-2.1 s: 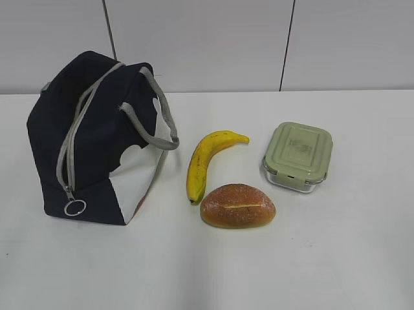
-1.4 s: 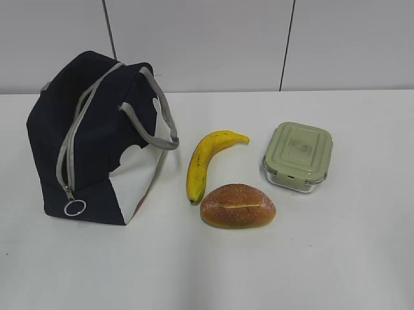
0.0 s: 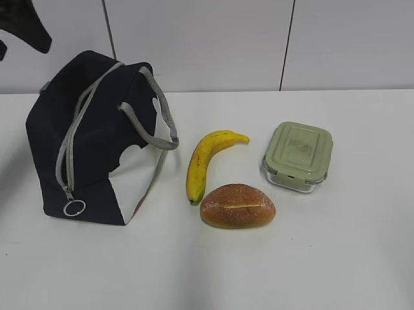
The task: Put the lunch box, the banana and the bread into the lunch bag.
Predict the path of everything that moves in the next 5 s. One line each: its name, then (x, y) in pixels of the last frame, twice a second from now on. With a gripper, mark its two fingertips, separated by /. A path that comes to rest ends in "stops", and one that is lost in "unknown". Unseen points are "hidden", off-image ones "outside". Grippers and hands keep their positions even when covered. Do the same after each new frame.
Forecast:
robot's left gripper: (10, 53)/(44, 47) (56, 77)/(75, 74) (68, 83)/(68, 83) (76, 83)/(76, 83) stops
robot's right gripper: outside outside outside outside outside outside (407, 168)/outside (339, 145)/(375, 158) (328, 143)/(358, 156) (321, 142)/(343, 157) (313, 153)/(332, 168)

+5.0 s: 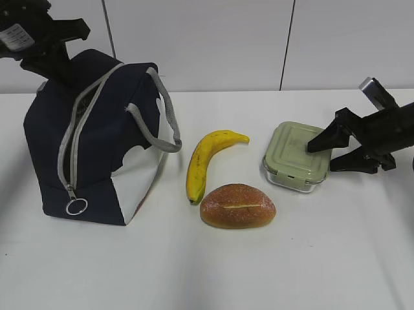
navy and white lunch bag: (98, 138) (98, 138) (98, 138) (98, 138) (102, 137) (107, 134) (112, 132) (114, 131) stops
green-lidded lunch box: (298, 156) (294, 154) (291, 156) (287, 156) (274, 105) (222, 55) (154, 60) (135, 82) (132, 102) (129, 122) (125, 133)
robot's left gripper: (75, 84)/(75, 84) (74, 84)/(74, 84) (74, 84)/(74, 84) (74, 84)/(74, 84) (80, 83)/(80, 83) (90, 74)/(90, 74) (92, 70)/(92, 70) stops
robot's right gripper: (313, 153)/(332, 168) (308, 151)/(323, 164) (307, 151)/(319, 162) (303, 149)/(314, 159) (295, 103)/(304, 116) (241, 31)/(253, 49) (170, 36)/(188, 55) (177, 75)/(196, 86) (161, 73)/(183, 81) (135, 102)/(157, 106) (117, 110)/(141, 116)

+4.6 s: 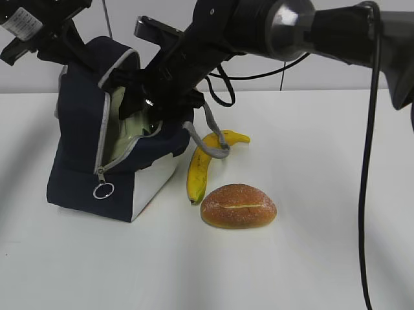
navy and white lunch bag: (116, 130) (115, 130) (115, 129) (111, 130) (105, 132) stops
green-lidded lunch box: (128, 128) (124, 135) (121, 142) hidden hidden hidden hidden hidden hidden hidden hidden
yellow banana: (207, 160) (207, 160) (207, 160) (207, 160) (207, 160) (207, 160) (207, 160) (207, 160) (207, 160) (207, 161) (213, 145)
robot's left gripper: (95, 69)/(95, 69) (94, 69)/(94, 69) (94, 69)/(94, 69) (86, 74)/(86, 74) stops
robot's right gripper: (129, 110)/(151, 113) (110, 102)/(141, 111) (123, 88)/(157, 88) (166, 62)/(200, 55) (201, 108)/(234, 98) (227, 147)/(259, 134) (214, 134)/(250, 132) (199, 144)/(232, 147) (192, 155)/(223, 159) (194, 156)/(211, 159) (199, 153)/(214, 155)

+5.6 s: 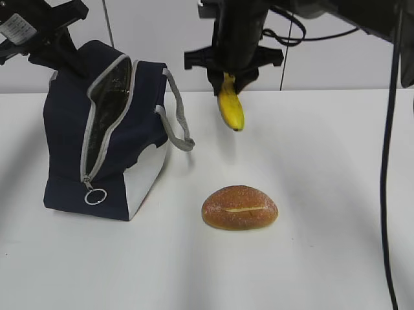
yellow banana: (230, 95) (148, 41) (123, 68) (113, 111) stops
robot's right gripper: (224, 91)/(240, 90) (141, 22)/(159, 28) (114, 48)/(137, 57) (106, 47)/(143, 61) (132, 31)/(170, 39) (210, 90)/(245, 81) (254, 170)/(276, 146) (251, 203)/(263, 174) (240, 212)/(249, 184) (238, 216)/(245, 188) (242, 212)/(246, 194)

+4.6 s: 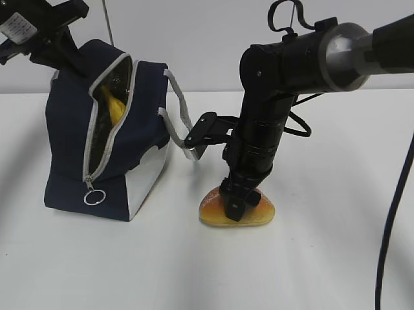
brown bread roll: (237, 206) (240, 210) (237, 133) (189, 100) (140, 68) (125, 68) (132, 91) (139, 112) (135, 115) stops
robot's right gripper: (239, 215)/(245, 189) (243, 210)/(248, 193) (238, 130)/(247, 114) (199, 78)/(214, 65) (146, 44)/(166, 40) (128, 82)/(148, 81) (125, 99)/(155, 97) (136, 104)/(167, 97) (159, 70)/(189, 62) (174, 79)/(208, 79) (171, 99)/(182, 100)

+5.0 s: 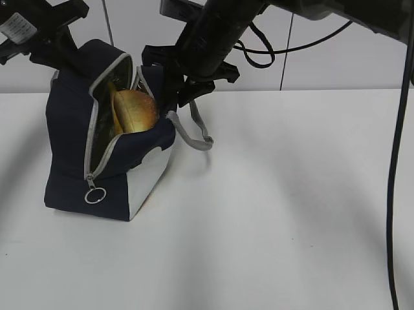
navy and white lunch bag: (111, 130) (113, 129) (131, 117) (172, 95) (189, 101) (199, 112) (216, 117) stops
yellow banana: (118, 112) (119, 112) (131, 106) (166, 96) (182, 102) (191, 110) hidden hidden hidden hidden hidden
brown bread roll: (135, 115) (137, 114) (149, 112) (175, 111) (188, 121) (197, 130) hidden hidden hidden hidden hidden
robot's left gripper: (87, 73)/(87, 73) (87, 73)/(87, 73) (102, 66)/(102, 66) (146, 52)/(146, 52) (156, 65)/(156, 65) (158, 71)/(160, 70) (150, 77)/(168, 64) (121, 55)/(142, 42) (124, 42)/(148, 30) (137, 40)/(162, 29) (136, 40)/(162, 29)
robot's right gripper: (169, 98)/(184, 100) (176, 99)/(176, 99) (193, 64)/(193, 64) (229, 37)/(230, 37) (236, 48)/(236, 48) (245, 56)/(248, 56) (234, 49)/(261, 44) (247, 10)/(277, 5) (277, 33)/(307, 26) (277, 85)/(304, 73) (278, 119)/(308, 104)

